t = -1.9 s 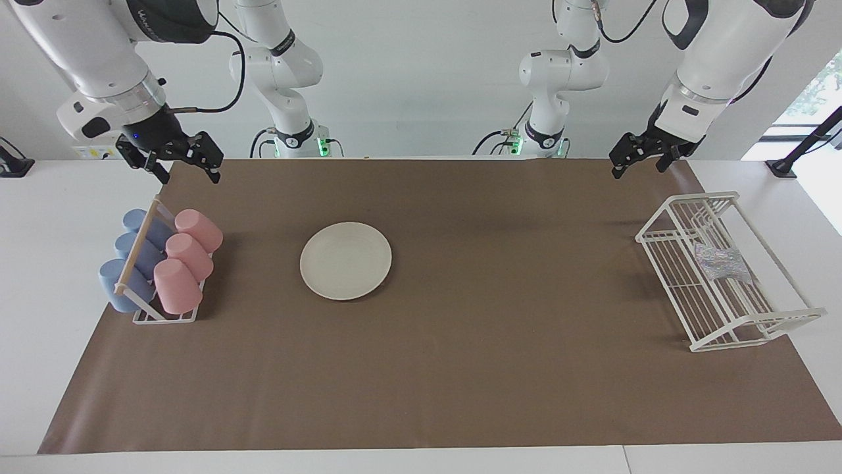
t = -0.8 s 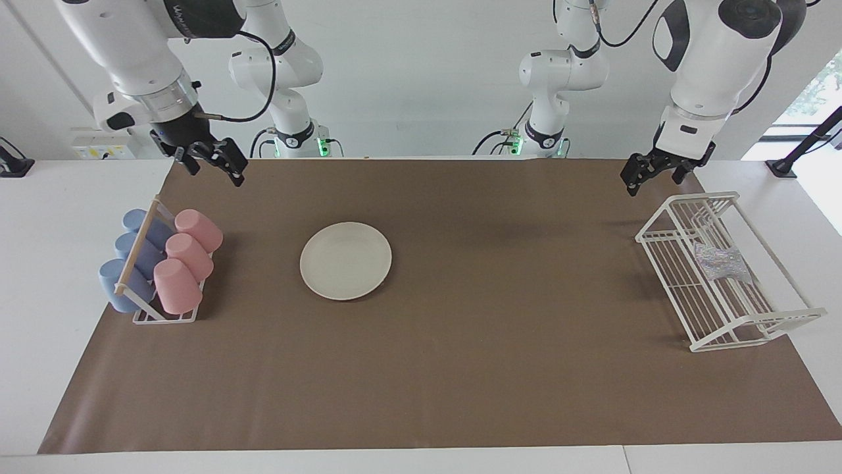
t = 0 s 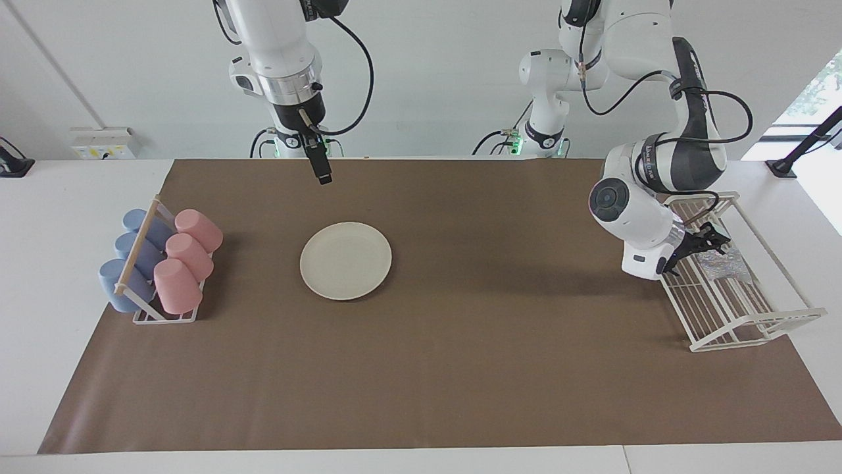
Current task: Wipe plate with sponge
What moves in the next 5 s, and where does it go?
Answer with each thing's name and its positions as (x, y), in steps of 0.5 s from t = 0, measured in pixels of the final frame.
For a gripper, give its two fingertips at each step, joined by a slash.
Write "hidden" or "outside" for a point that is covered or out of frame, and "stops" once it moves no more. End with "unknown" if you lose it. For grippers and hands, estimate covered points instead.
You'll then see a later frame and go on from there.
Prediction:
silvery mesh sponge: (721, 262) (723, 263) (728, 264) (727, 260) (665, 241) (595, 206) (536, 185) (509, 179) (488, 176) (482, 174) (481, 173)
robot's left gripper: (679, 269)/(720, 249) (695, 272)/(730, 255) (713, 267)/(715, 266) (722, 267)/(723, 266) (667, 237)/(669, 236) (613, 202)/(614, 202) (553, 180)/(554, 181) (529, 181)/(529, 182) (509, 177)/(509, 177) (503, 172)/(503, 173) (503, 171)/(502, 172)
robot's right gripper: (313, 151)/(324, 182) (342, 149)/(350, 179) (365, 155)/(367, 186) (376, 157)/(376, 188) (378, 156)/(378, 187) (387, 152)/(390, 186) (406, 157)/(409, 190) (443, 158)/(451, 190) (465, 151)/(476, 181) (470, 151)/(482, 180) (472, 157)/(484, 187)

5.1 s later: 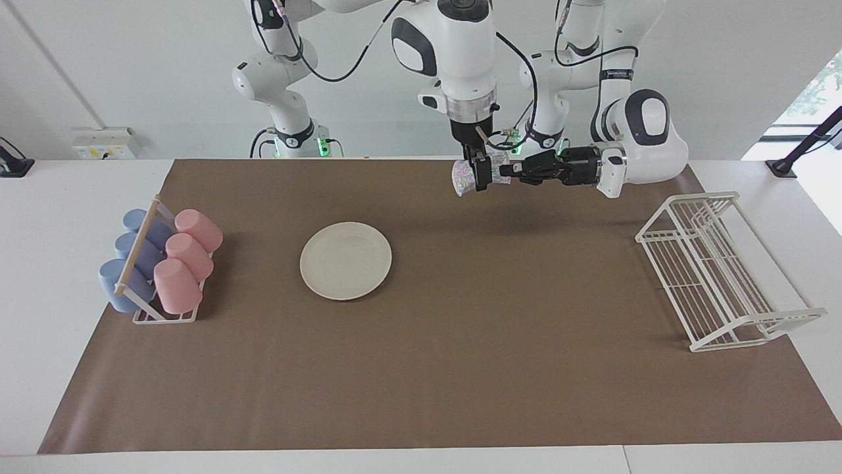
silvery mesh sponge: (480, 172) (480, 172) (478, 173) (473, 176) (451, 192) (380, 240) (364, 249) (369, 251) (348, 260) (332, 262) (347, 256)
robot's left gripper: (503, 171)/(502, 172) (502, 171)/(502, 171) (501, 170)/(500, 171) (500, 164)/(496, 171) (515, 161)/(508, 176) (539, 162)/(550, 172) (585, 174)/(620, 174) (592, 176)/(628, 174) stops
robot's right gripper: (470, 160)/(482, 189) (470, 166)/(478, 187) (470, 170)/(475, 183) (469, 177)/(470, 181) (449, 199)/(450, 202) (368, 247)/(369, 251) (358, 253)/(358, 256) (363, 256)/(364, 258) (343, 262)/(344, 265) (320, 267)/(322, 269) (341, 261)/(343, 263)

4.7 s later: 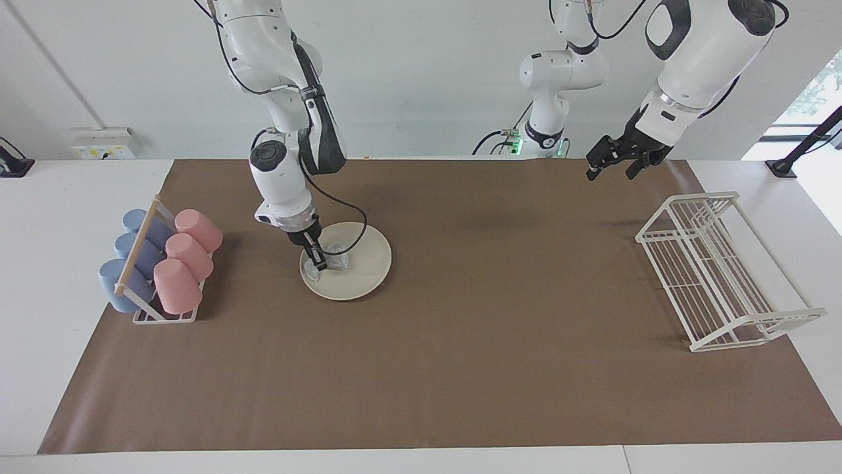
silvery mesh sponge: (326, 262) (357, 252) (365, 250) (342, 258) (328, 261) (345, 259) (370, 256) (377, 245) (409, 220) (434, 197) (439, 186)
robot's left gripper: (592, 176)/(628, 174) (592, 176)/(628, 174) (592, 176)/(628, 174) (592, 176)/(628, 174) (592, 176)/(628, 174) (591, 176)/(628, 174) (592, 175)/(629, 174) (593, 175)/(629, 174) (574, 171)/(603, 175) (531, 172)/(549, 187) (489, 170)/(500, 193)
robot's right gripper: (321, 266)/(323, 269) (353, 257)/(354, 260) (362, 254)/(364, 257) (335, 264)/(336, 267) (321, 267)/(322, 270) (339, 263)/(340, 266) (363, 260)/(364, 263) (370, 250)/(371, 253) (412, 223)/(413, 226) (427, 202)/(427, 205) (434, 188)/(434, 191)

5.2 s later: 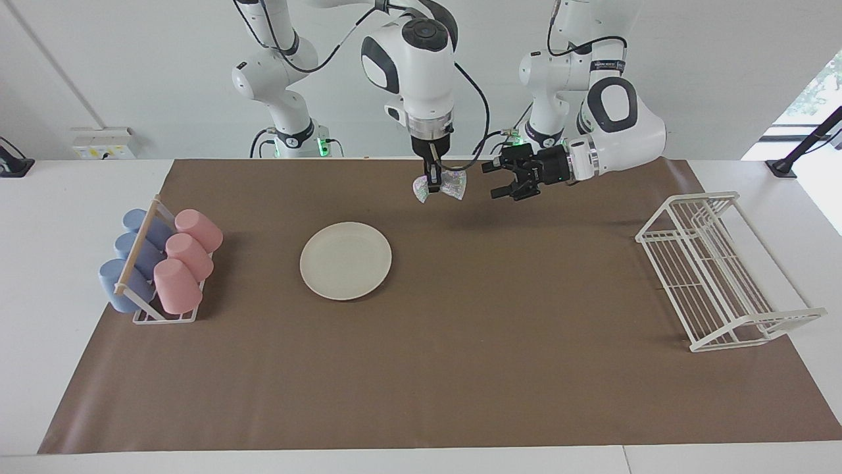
silvery mesh sponge: (439, 186) (439, 186) (439, 186) (439, 186) (438, 187) (439, 189) (460, 198) (502, 211) (542, 216) (584, 210) (635, 208)
robot's left gripper: (484, 170)/(492, 193) (465, 166)/(472, 189) (456, 165)/(462, 186) (451, 174)/(452, 178) (452, 175)/(452, 176) (453, 176)/(453, 177) (472, 183)/(473, 185) (509, 195)/(511, 196) (547, 200)/(549, 200) (575, 193)/(577, 192) (627, 192)/(629, 190)
robot's right gripper: (434, 188)/(434, 192) (434, 189)/(434, 192) (433, 189)/(434, 192) (432, 190)/(432, 194) (433, 190)/(433, 193) (423, 179)/(429, 202) (352, 176)/(376, 201) (275, 182)/(315, 193) (216, 193)/(261, 192) (215, 194)/(261, 192) (185, 194)/(231, 190)

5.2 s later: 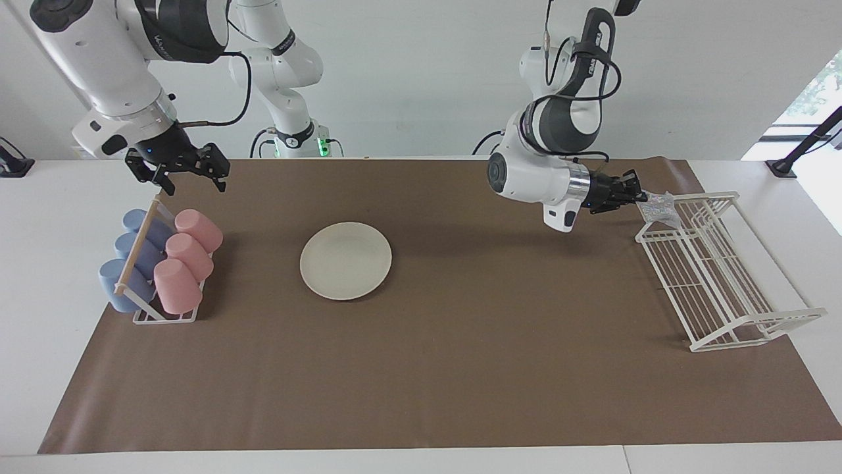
silvery mesh sponge: (659, 211) (696, 228) (711, 244) (715, 255) stops
robot's left gripper: (644, 199)/(646, 197) (682, 219)/(683, 218) (696, 238)/(698, 236) (701, 243)/(703, 242) (694, 250)/(706, 243) (674, 256)/(709, 238) (666, 245)/(710, 224) (646, 221)/(688, 204) (633, 191)/(673, 183) (625, 189)/(665, 184) (627, 175)/(669, 169)

